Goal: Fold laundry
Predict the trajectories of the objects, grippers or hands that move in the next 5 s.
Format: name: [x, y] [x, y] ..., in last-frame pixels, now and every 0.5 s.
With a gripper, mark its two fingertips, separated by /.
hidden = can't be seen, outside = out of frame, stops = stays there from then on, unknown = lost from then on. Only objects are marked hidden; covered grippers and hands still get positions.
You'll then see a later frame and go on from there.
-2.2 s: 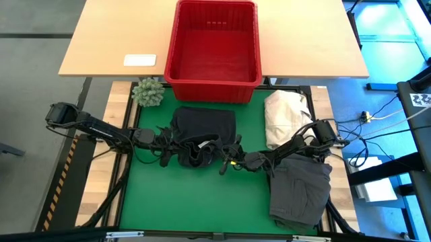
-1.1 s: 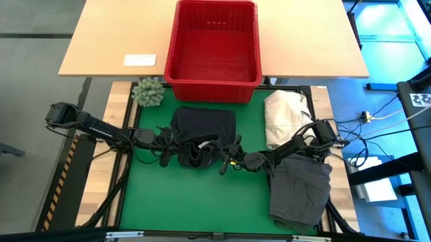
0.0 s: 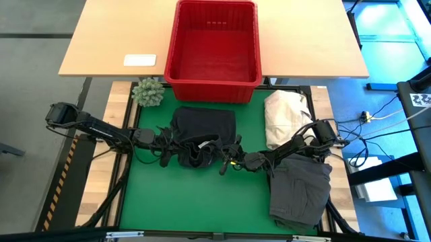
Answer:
left gripper: [188, 149]/[188, 147] [187, 150]/[187, 147] [187, 150]/[187, 147] [186, 152]/[186, 144] [186, 154]/[186, 138] [185, 154]/[186, 136] [185, 153]/[186, 136] [185, 147]/[184, 131] [184, 141]/[183, 127] [182, 141]/[182, 127] [181, 146]/[180, 132]
right gripper: [213, 149]/[214, 147] [213, 149]/[214, 147] [213, 149]/[214, 147] [213, 149]/[214, 147] [213, 149]/[214, 147] [213, 149]/[214, 147] [213, 148]/[214, 146] [214, 146]/[215, 144] [213, 140]/[214, 138] [212, 136]/[213, 134] [211, 136]/[213, 134]

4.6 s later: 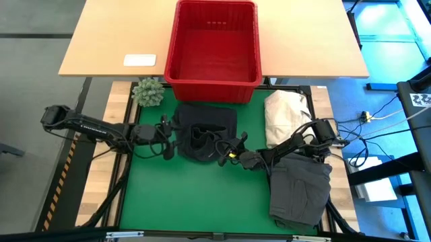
dark navy shorts: [205, 131] [205, 131] [205, 131] [205, 131] [205, 130] [205, 130] [205, 130] [204, 135] [199, 146] [196, 162] [196, 162]
left gripper: [182, 142]/[181, 127] [181, 147]/[180, 133] [181, 152]/[181, 138] [182, 156]/[182, 142] [184, 158]/[184, 144] [186, 153]/[183, 139] [186, 141]/[180, 130] [186, 143]/[181, 135] [183, 155]/[182, 151] [173, 188]/[175, 175] [176, 181]/[180, 166]
right gripper: [211, 136]/[213, 134] [211, 136]/[213, 134] [211, 136]/[213, 134] [211, 136]/[213, 134] [213, 133]/[214, 131] [213, 131]/[215, 129] [213, 132]/[214, 130] [212, 136]/[214, 134] [211, 145]/[212, 143] [213, 160]/[214, 158] [213, 160]/[214, 158]

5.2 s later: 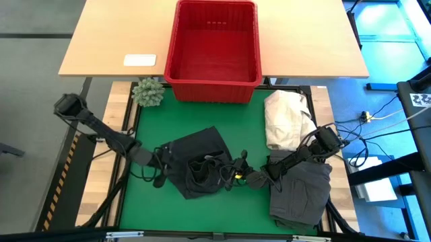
dark navy shorts: [196, 162] [196, 162] [196, 162] [195, 161] [193, 159] [191, 161] [194, 167] [195, 169] [195, 169] [194, 169] [192, 172]
left gripper: [178, 175]/[182, 160] [183, 173]/[189, 159] [191, 178]/[196, 165] [188, 174]/[190, 170] [180, 176]/[181, 173] [176, 179]/[177, 176] [173, 166]/[174, 164] [176, 163]/[176, 160] [178, 165]/[178, 163] [176, 163]/[177, 161] [173, 158]/[173, 155]
right gripper: [213, 160]/[214, 158] [213, 160]/[214, 158] [213, 160]/[214, 158] [213, 164]/[215, 159] [210, 174]/[215, 161] [204, 173]/[209, 160] [201, 158]/[205, 147] [199, 153]/[202, 142] [198, 150]/[200, 141] [194, 147]/[195, 144] [190, 151]/[191, 148]

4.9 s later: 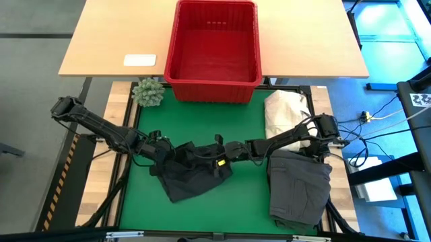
left gripper: [173, 158]/[174, 155] [171, 156]/[172, 153] [171, 156]/[173, 150] [173, 158]/[176, 147] [175, 160]/[179, 147] [181, 172]/[186, 159] [183, 173]/[189, 160] [183, 172]/[189, 160] [184, 170]/[188, 161] [184, 166]/[186, 162] [183, 162]/[184, 159]
right gripper: [190, 151]/[191, 148] [190, 152]/[191, 149] [193, 152]/[194, 147] [196, 150]/[198, 142] [197, 151]/[199, 139] [195, 158]/[195, 145] [194, 156]/[192, 143] [193, 155]/[190, 144] [193, 154]/[190, 147] [195, 151]/[193, 148] [197, 148]/[195, 146]

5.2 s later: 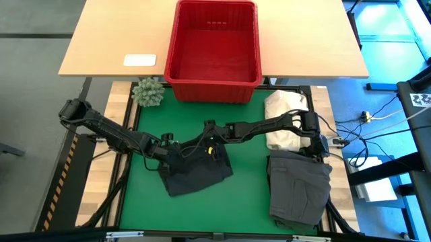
left gripper: [182, 160]/[184, 157] [181, 157]/[182, 152] [176, 158]/[181, 147] [177, 157]/[181, 144] [176, 155]/[180, 141] [177, 155]/[181, 141] [177, 155]/[181, 141] [178, 156]/[183, 141] [180, 156]/[185, 141] stops
right gripper: [197, 147]/[195, 145] [197, 147]/[194, 142] [196, 150]/[193, 141] [195, 154]/[192, 142] [194, 153]/[192, 141] [195, 152]/[193, 140] [199, 152]/[198, 139] [202, 157]/[201, 144] [205, 161]/[204, 148] stops

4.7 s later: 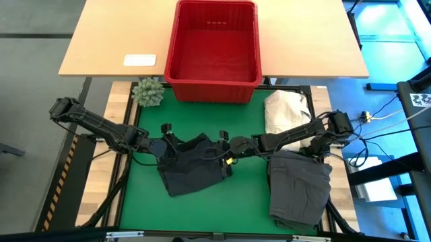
left gripper: [181, 157]/[185, 143] [180, 159]/[185, 145] [180, 161]/[185, 147] [179, 163]/[185, 149] [179, 163]/[185, 150] [179, 163]/[185, 150] [179, 163]/[185, 150] [179, 163]/[185, 150] [179, 163]/[185, 150] [177, 166]/[183, 153] [174, 169]/[181, 157]

